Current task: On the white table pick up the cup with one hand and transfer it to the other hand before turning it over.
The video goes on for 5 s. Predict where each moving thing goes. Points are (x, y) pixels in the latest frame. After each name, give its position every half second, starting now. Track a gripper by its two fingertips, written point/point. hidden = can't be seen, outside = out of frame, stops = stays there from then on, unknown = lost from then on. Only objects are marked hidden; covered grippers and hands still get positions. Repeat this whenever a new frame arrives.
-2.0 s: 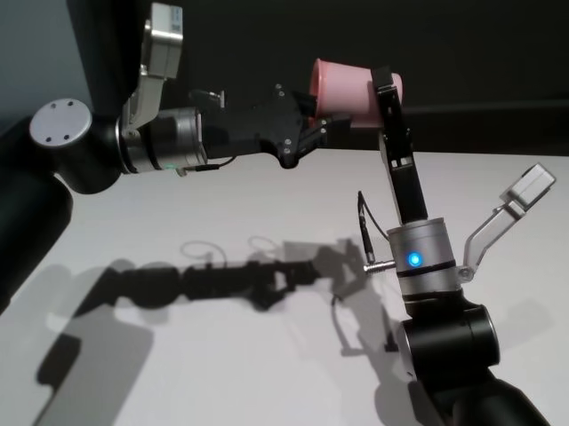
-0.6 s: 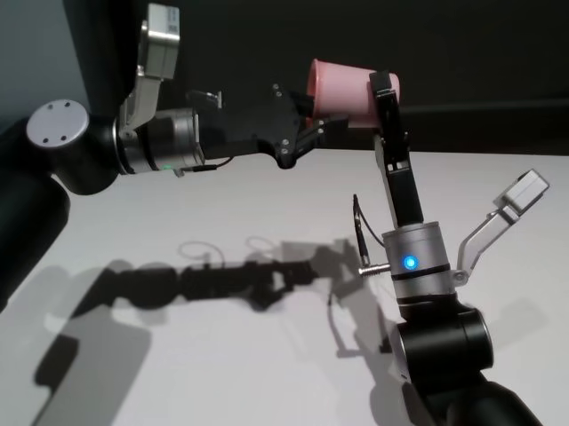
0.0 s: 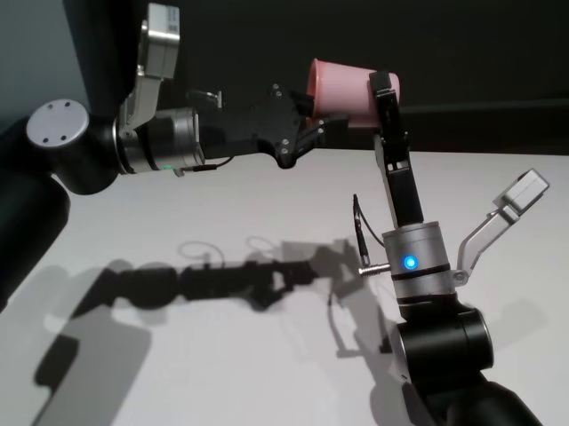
robot's left gripper: (352, 114)/(352, 118) (352, 114)/(352, 118) (352, 114)/(353, 118) (353, 112)/(354, 119) (355, 105)/(359, 126) (354, 95)/(362, 136) (352, 89)/(362, 143) (348, 88)/(359, 145) (337, 92)/(348, 148) (313, 98)/(326, 153) (270, 99)/(291, 149)

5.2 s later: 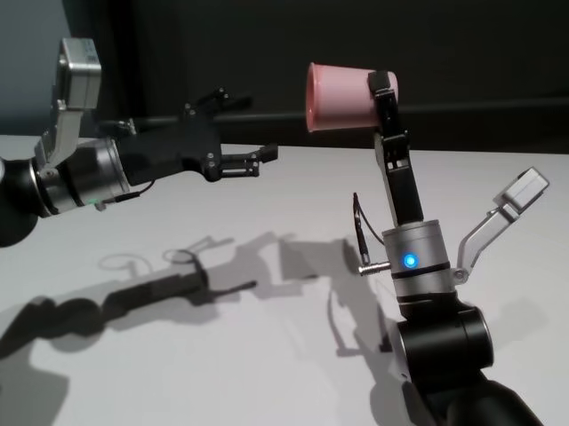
pink plastic cup: (350, 98) (351, 98) (353, 98) (352, 99) (350, 99) (358, 98) (377, 94) (395, 89) (407, 93) (415, 101) (422, 109)
robot's left gripper: (246, 100)/(272, 148) (185, 116)/(223, 154) (150, 146)/(193, 177) (138, 174)/(183, 202) (140, 187)/(184, 214) stops
robot's right gripper: (379, 74)/(375, 93) (379, 74)/(375, 93) (379, 74)/(375, 93) (379, 74)/(375, 93) (379, 74)/(375, 93) (379, 74)/(375, 93) (383, 74)/(381, 93) (413, 66)/(415, 88) (449, 53)/(461, 74) (450, 54)/(479, 67) (411, 83)/(451, 83)

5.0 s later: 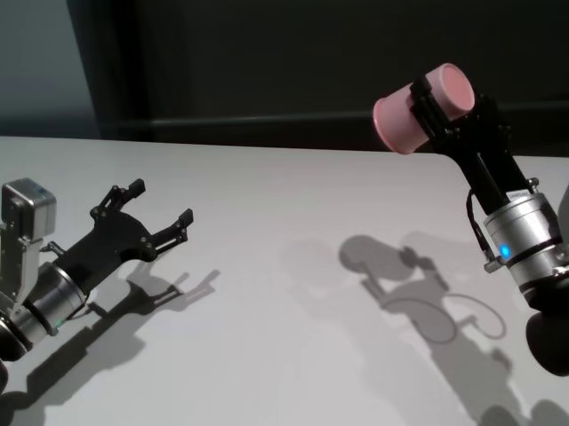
pink plastic cup: (422, 109) (377, 149) (325, 200) (315, 232) (313, 249) (316, 255) (319, 261) stops
robot's right gripper: (411, 83)/(451, 83) (356, 131)/(397, 121) (309, 182)/(347, 166) (291, 217)/(327, 198) (293, 233)/(328, 212) (296, 243)/(330, 222) (295, 246)/(331, 225) (293, 247)/(334, 223) (292, 247)/(335, 222) (288, 225)/(333, 200) (308, 178)/(357, 155)

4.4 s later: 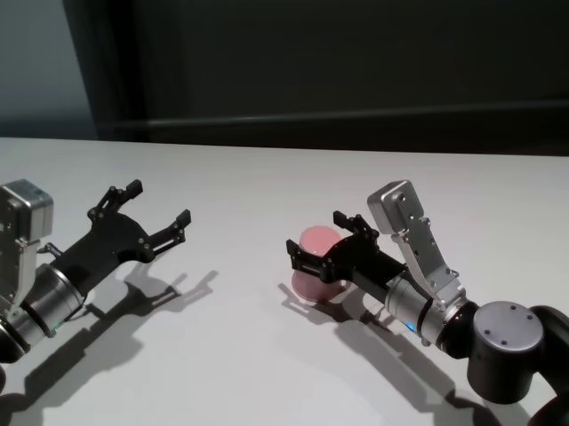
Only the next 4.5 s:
robot's right gripper: (288, 232)/(333, 206) (300, 187)/(348, 163) (353, 155)/(405, 136) (395, 166)/(448, 150) (403, 199)/(454, 184) (403, 211)/(453, 198) stops

